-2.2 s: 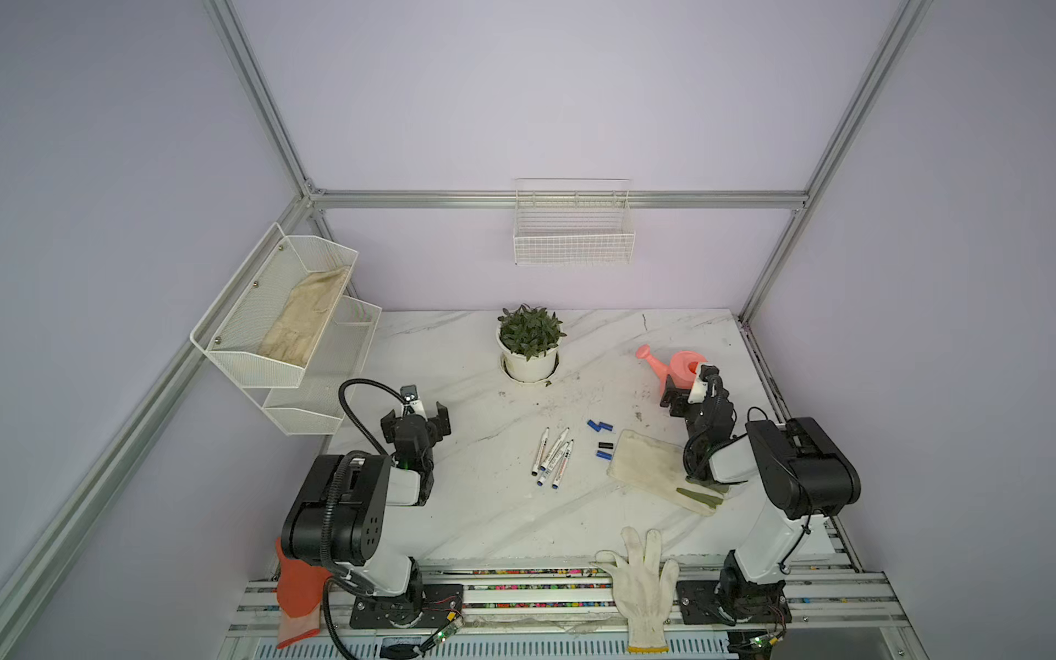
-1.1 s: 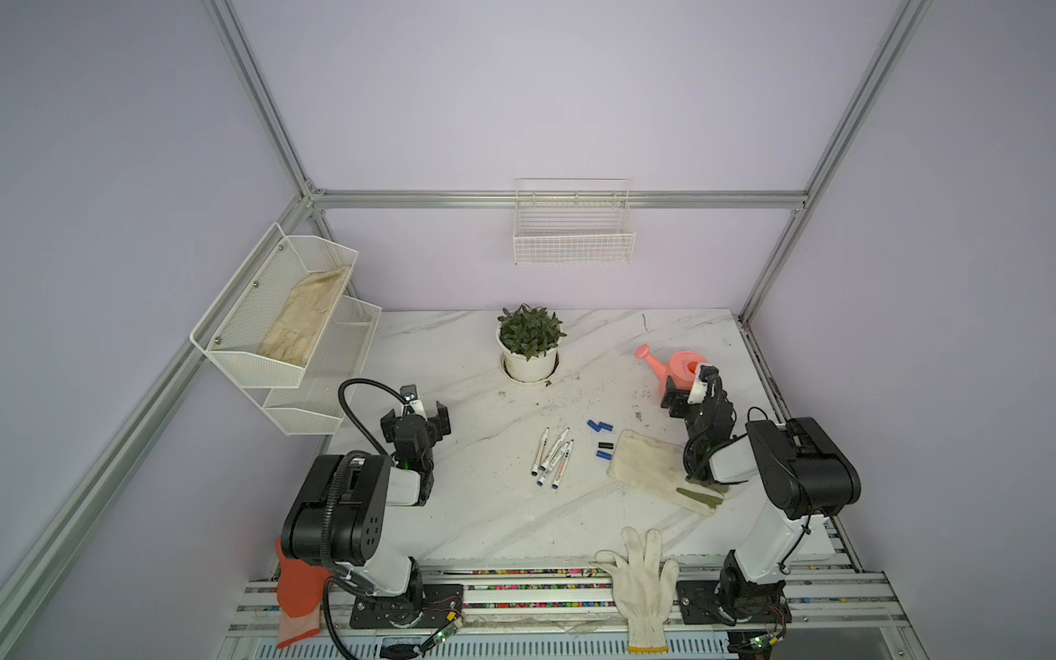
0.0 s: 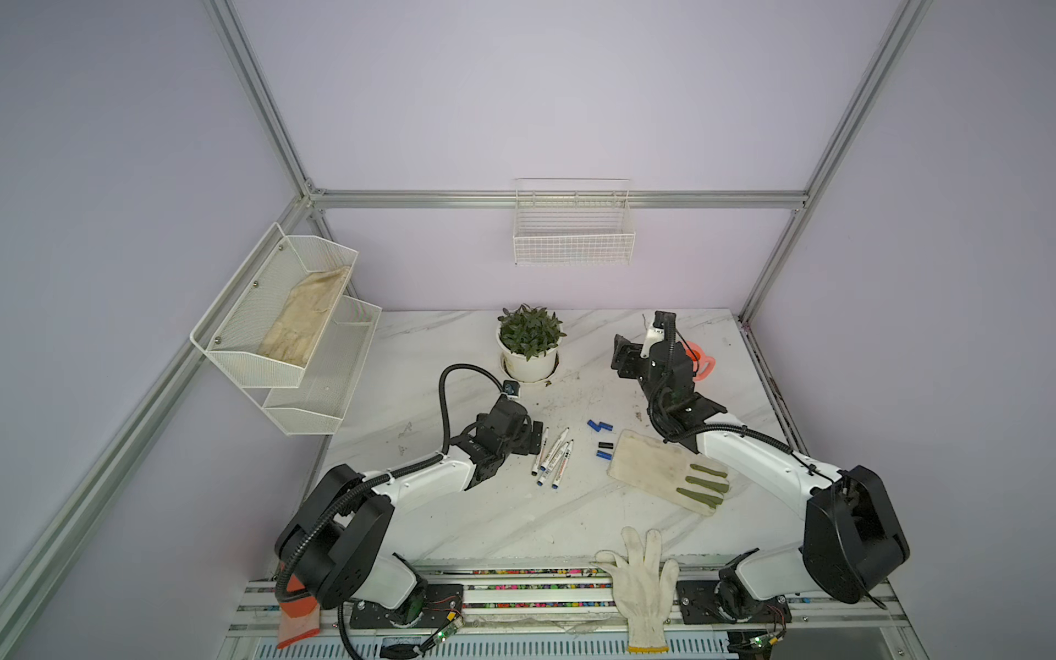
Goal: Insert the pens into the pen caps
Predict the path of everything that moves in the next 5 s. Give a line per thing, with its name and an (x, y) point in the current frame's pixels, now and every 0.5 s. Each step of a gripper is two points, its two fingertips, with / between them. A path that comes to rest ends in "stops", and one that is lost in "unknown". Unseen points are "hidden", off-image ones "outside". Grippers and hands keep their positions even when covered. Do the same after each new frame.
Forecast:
white pen with black tip: (540, 450) (540, 450) (540, 450) (543, 428) (554, 389) (566, 382) (574, 384) stops
robot's left gripper: (499, 422)/(537, 428) (515, 432)/(548, 438) (522, 440)/(545, 444) (533, 452)/(537, 454) (555, 403)/(557, 403) (572, 385)/(575, 385) (578, 387)/(580, 388) (577, 385)/(579, 385) (577, 385)/(588, 389) (586, 394)/(592, 396) (560, 386)/(564, 386)
robot's right gripper: (617, 336)/(647, 339) (603, 335)/(630, 335) (602, 338)/(629, 338) (604, 339)/(630, 339) (597, 343)/(617, 343) (565, 355)/(581, 352) (567, 358)/(574, 357) (571, 357)/(575, 356) (576, 356)/(579, 356) (575, 357)/(578, 357) (584, 360)/(602, 359)

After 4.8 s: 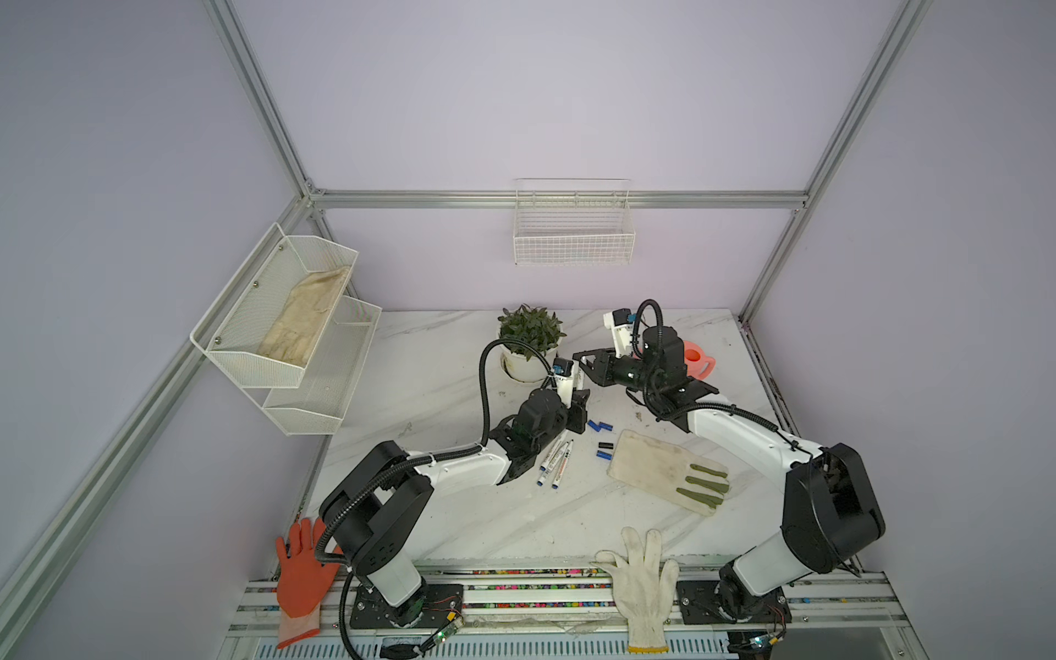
white pen with black tip: (578, 378) hidden hidden (557, 389) (562, 394) (566, 398) stops
robot's left gripper: (583, 389)/(587, 391) (534, 390)/(538, 389) (548, 398)/(552, 399) (562, 407)/(565, 409) (568, 416)/(572, 417) (568, 416)/(572, 418) (568, 419)/(571, 421) stops
robot's right gripper: (576, 355)/(582, 354) (595, 400)/(615, 398) (600, 437)/(620, 434) (598, 433)/(617, 429) (599, 440)/(617, 437) (606, 446)/(624, 442) (604, 446)/(622, 442) (599, 435)/(616, 431) (598, 431)/(615, 427) (593, 426)/(608, 422) (588, 435)/(602, 431)

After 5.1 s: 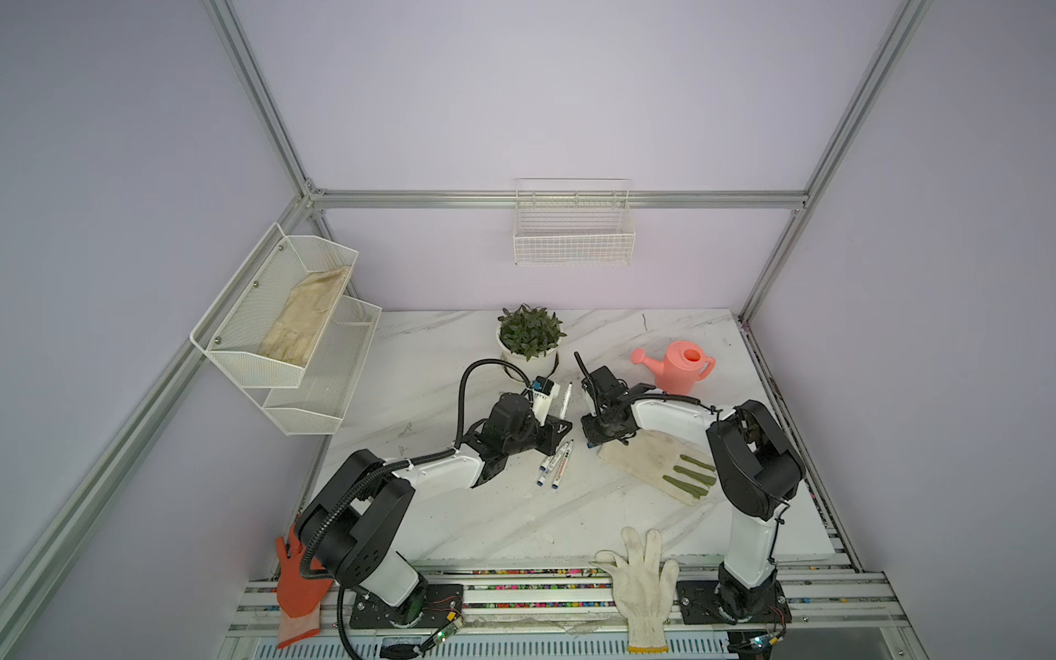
white pen with black tip: (564, 404) (565, 404) (566, 404) (570, 403) (573, 401) (575, 402) (577, 402) (581, 396) (585, 387) (589, 378) (589, 375)
black pen cap: (591, 437) (589, 415) (588, 369) (582, 368) (578, 374) (580, 373) (581, 373) (582, 370) (586, 363) (590, 356) (591, 353)
robot's left gripper: (567, 425)/(570, 426) (567, 425)/(570, 427) (567, 425)/(570, 426) (571, 426)/(574, 428) (575, 424)/(578, 425) (577, 426)/(580, 427) (578, 426)/(581, 427) (580, 421)/(583, 422) (590, 404)/(593, 406) (598, 388)/(601, 390) (592, 381)/(596, 383)
robot's right gripper: (588, 435)/(601, 431) (592, 430)/(596, 429) (585, 363)/(589, 362) (581, 366)/(584, 365) (577, 372)/(580, 371) (578, 370)/(581, 370) (578, 371)/(581, 371) (578, 372)/(580, 371) (585, 362)/(588, 361) stops

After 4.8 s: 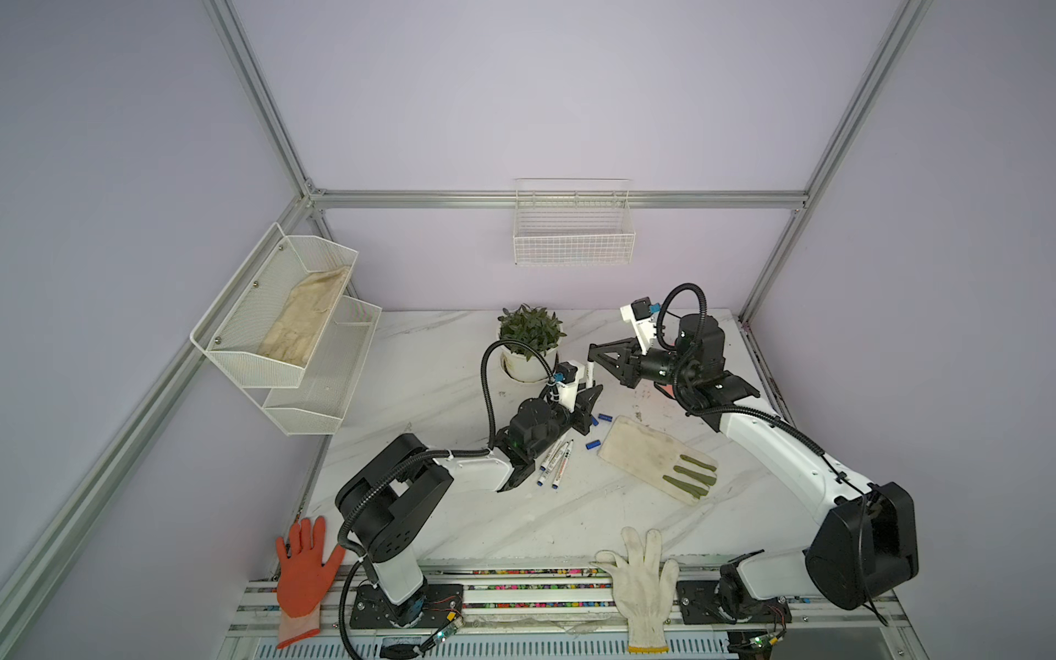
robot's right gripper: (590, 356)/(591, 354) (591, 356)/(593, 354) (586, 357)/(588, 355) (583, 366)/(593, 359) (581, 339)/(592, 333) (573, 342)/(576, 340) (576, 350)/(579, 349) (578, 350)/(581, 348) (578, 360)/(581, 358) (577, 357)/(580, 356) (571, 351)/(575, 349)

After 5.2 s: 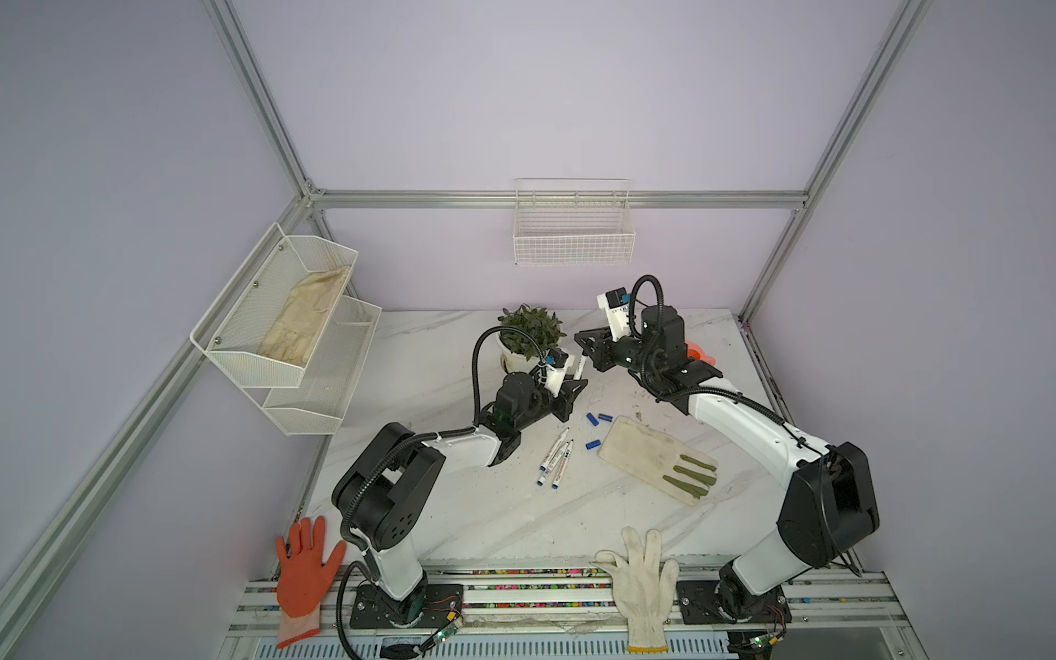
white pen with black tip: (579, 368) (585, 370) (592, 371) (572, 368) (560, 390) (556, 395) stops
black pen cap: (584, 348) (588, 350) (596, 351) (572, 347) (562, 370) (559, 378) stops
robot's left gripper: (581, 374)/(584, 376) (588, 380)/(590, 382) (593, 381)/(596, 383) (581, 378)/(585, 379) (561, 414)/(564, 415) (554, 414)/(557, 415) (545, 405)/(558, 408) (548, 403)/(564, 409) (553, 435)/(568, 443) (548, 442)/(562, 449) (545, 443)/(558, 450)
robot's right gripper: (575, 344)/(579, 343) (583, 343)/(586, 342) (585, 343)/(588, 342) (580, 369)/(593, 367) (603, 351)/(617, 351) (604, 354)/(618, 355) stops

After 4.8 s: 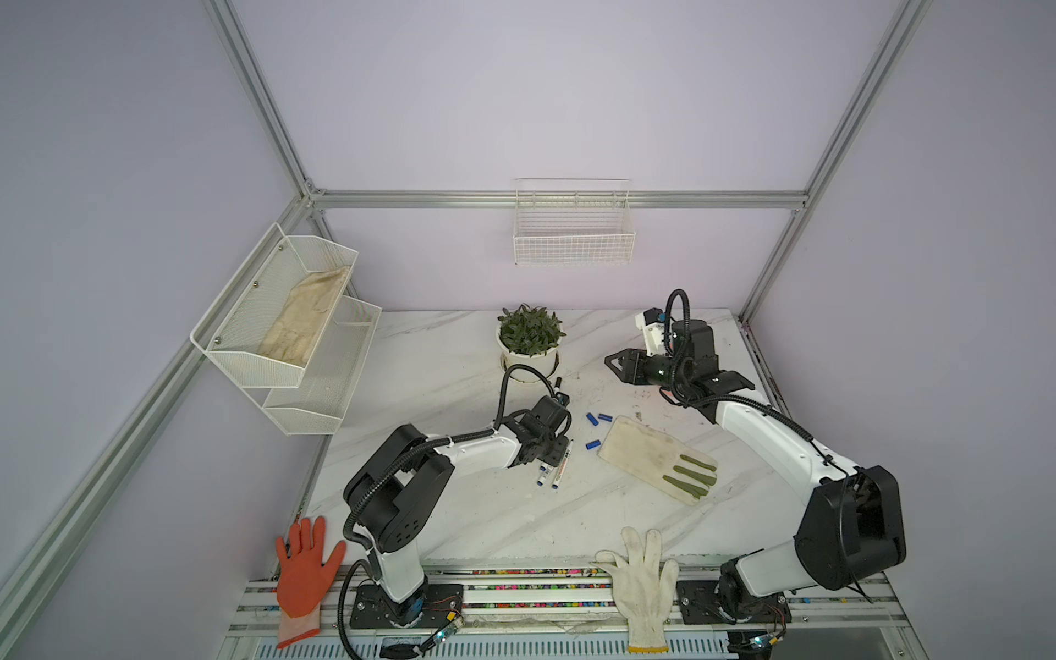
white pen with blue tip: (554, 449) (554, 452) (555, 437) (563, 406) (578, 373) (585, 373) (586, 374) (587, 375) (587, 373) (568, 369) (559, 367)
robot's left gripper: (546, 442)/(560, 448) (544, 449)/(556, 455) (549, 451)/(551, 452) (563, 402)/(565, 402) (575, 384)/(577, 384) (586, 389)/(588, 389) (584, 386)/(592, 389) (589, 391)/(594, 393) (592, 387)/(595, 388) (568, 385)/(572, 386) (563, 381)/(566, 381)
robot's right gripper: (607, 359)/(620, 360) (607, 359)/(619, 360) (608, 359)/(620, 359) (606, 364)/(619, 364) (583, 369)/(593, 369) (582, 367)/(589, 367) (583, 368)/(586, 368) (583, 367)/(586, 367) (582, 367)/(585, 367) (591, 378)/(603, 378) (590, 413)/(603, 412)

